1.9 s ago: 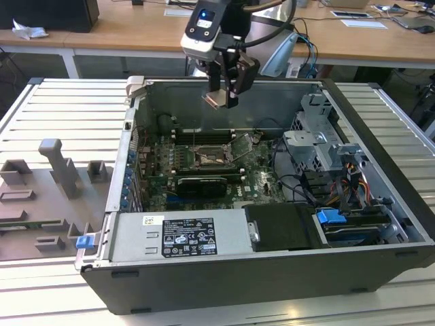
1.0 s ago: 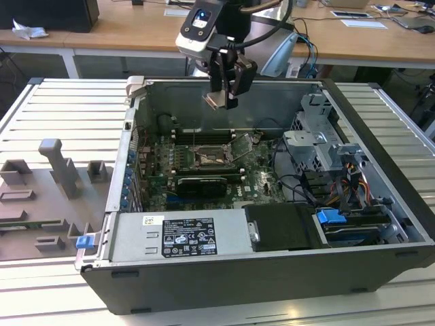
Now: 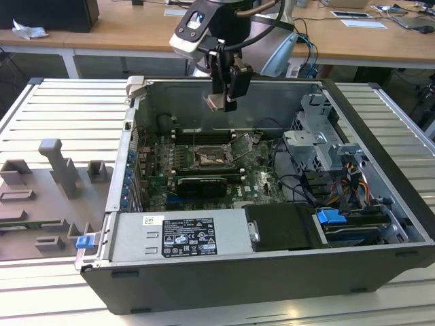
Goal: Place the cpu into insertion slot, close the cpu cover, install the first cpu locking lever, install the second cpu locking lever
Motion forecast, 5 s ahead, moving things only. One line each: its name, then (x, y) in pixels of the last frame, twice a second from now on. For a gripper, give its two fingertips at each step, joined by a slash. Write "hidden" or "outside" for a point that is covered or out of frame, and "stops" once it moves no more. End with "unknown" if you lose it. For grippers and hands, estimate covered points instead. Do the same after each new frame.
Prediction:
silver CPU chip: (218, 101) (218, 102) (219, 103) (219, 105) (219, 107) (220, 110) (220, 112) (220, 115) (219, 119) (219, 124) (219, 126)
gripper: (229, 112)/(219, 98) (228, 113)/(219, 99) (228, 113)/(219, 99) (228, 115)/(220, 100) (227, 118)/(220, 103) (226, 122)/(221, 107) (226, 124)/(221, 110) (225, 126)/(221, 112) (225, 131)/(221, 116) (224, 134)/(220, 120) (224, 135)/(220, 121)

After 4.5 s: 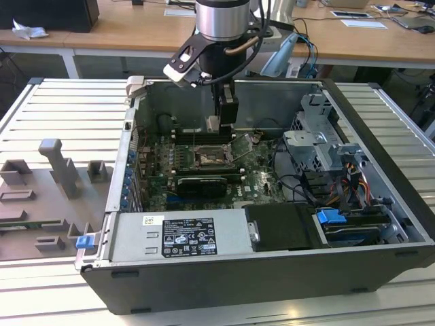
silver CPU chip: (219, 124) (219, 126) (218, 129) (218, 132) (218, 134) (218, 138) (217, 140) (217, 142) (217, 144) stops
gripper: (224, 134)/(220, 120) (224, 135)/(220, 121) (224, 137)/(220, 122) (223, 141)/(220, 126) (223, 144)/(220, 130) (223, 148)/(219, 133) (221, 151)/(219, 137) (221, 154)/(218, 139) (221, 155)/(218, 140) stops

